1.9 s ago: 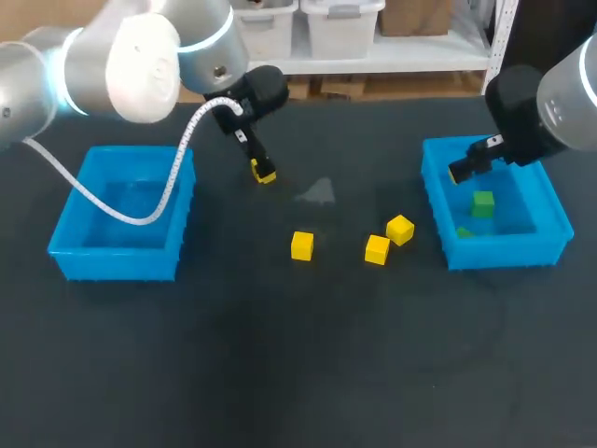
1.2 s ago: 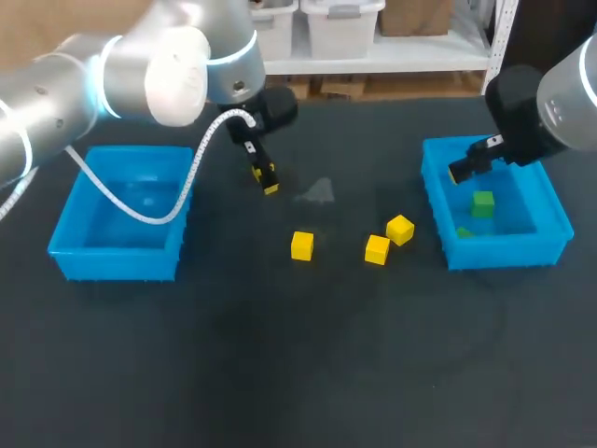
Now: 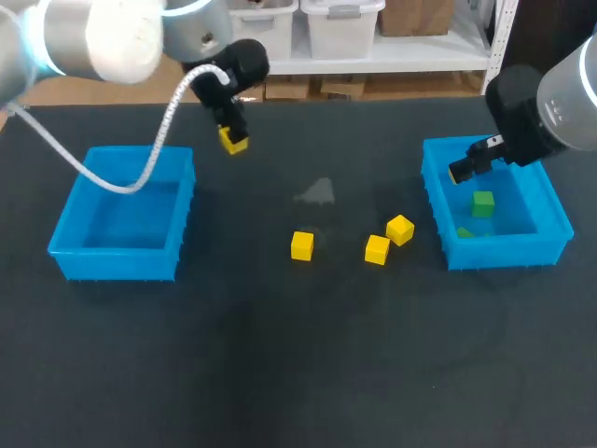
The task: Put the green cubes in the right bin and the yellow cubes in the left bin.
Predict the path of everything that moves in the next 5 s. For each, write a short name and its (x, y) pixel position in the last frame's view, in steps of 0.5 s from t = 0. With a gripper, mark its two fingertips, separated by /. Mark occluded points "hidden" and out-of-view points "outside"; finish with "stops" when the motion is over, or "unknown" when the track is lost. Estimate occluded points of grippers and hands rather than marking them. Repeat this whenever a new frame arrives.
yellow cube: (233, 139) (145, 149) (120, 217) stops
yellow cube: (302, 245) (302, 245) (302, 245) (302, 245) (302, 245) (302, 245) (302, 245) (302, 245) (301, 244) (273, 187) (196, 143)
robot's left gripper: (230, 136)/(238, 147) (138, 146)/(151, 157) (111, 163)/(139, 187) (201, 139)/(225, 177) (261, 170)/(268, 215) (287, 194)/(269, 240) (295, 206)/(283, 247) (301, 223)/(287, 262) (303, 234)/(298, 255) (274, 179)/(277, 194) (186, 136)/(197, 149)

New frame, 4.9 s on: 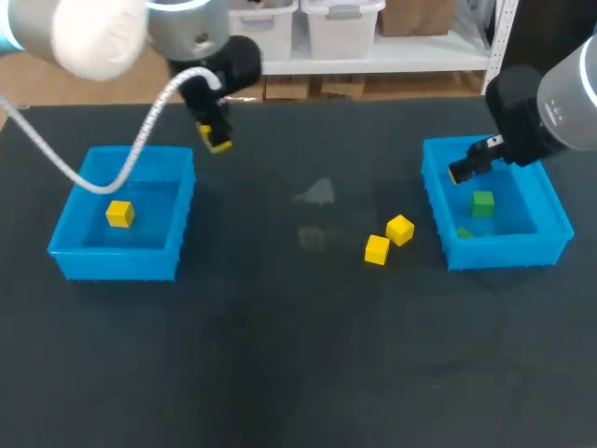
yellow cube: (214, 136) (128, 169) (138, 217) (142, 236) stops
yellow cube: (377, 250) (377, 250) (377, 250) (377, 250) (377, 250) (377, 250) (377, 250) (377, 250) (376, 245) (346, 206) (295, 154)
robot's left gripper: (206, 134)/(214, 147) (119, 173)/(135, 181) (107, 172)/(140, 197) (205, 141)/(224, 182) (277, 161)/(273, 205) (338, 182)/(332, 223) (367, 216)/(361, 257) (374, 224)/(371, 264) (371, 234)/(370, 259) (351, 222)/(353, 235) (288, 154)/(295, 166)

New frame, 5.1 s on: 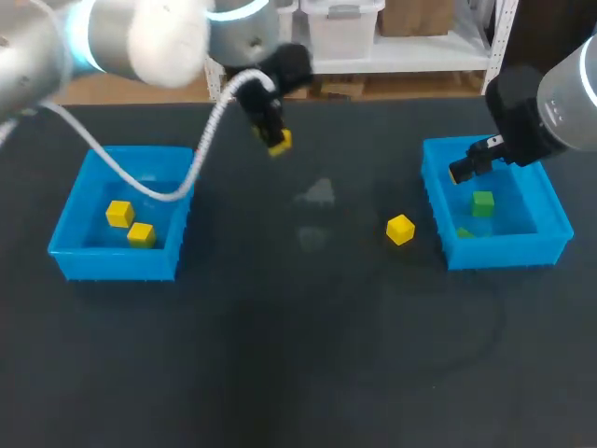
yellow cube: (120, 214) (120, 214) (115, 214) (107, 213) (100, 213) stops
yellow cube: (278, 140) (180, 152) (148, 172) (160, 198) (170, 219) stops
robot's left gripper: (268, 140)/(277, 152) (159, 136)/(173, 146) (100, 172)/(127, 193) (186, 121)/(206, 160) (310, 133)/(313, 175) (377, 162)/(389, 204) (399, 177)/(422, 216) (389, 183)/(415, 222) (390, 191)/(417, 228) (393, 196)/(420, 233) (386, 209)/(412, 246)

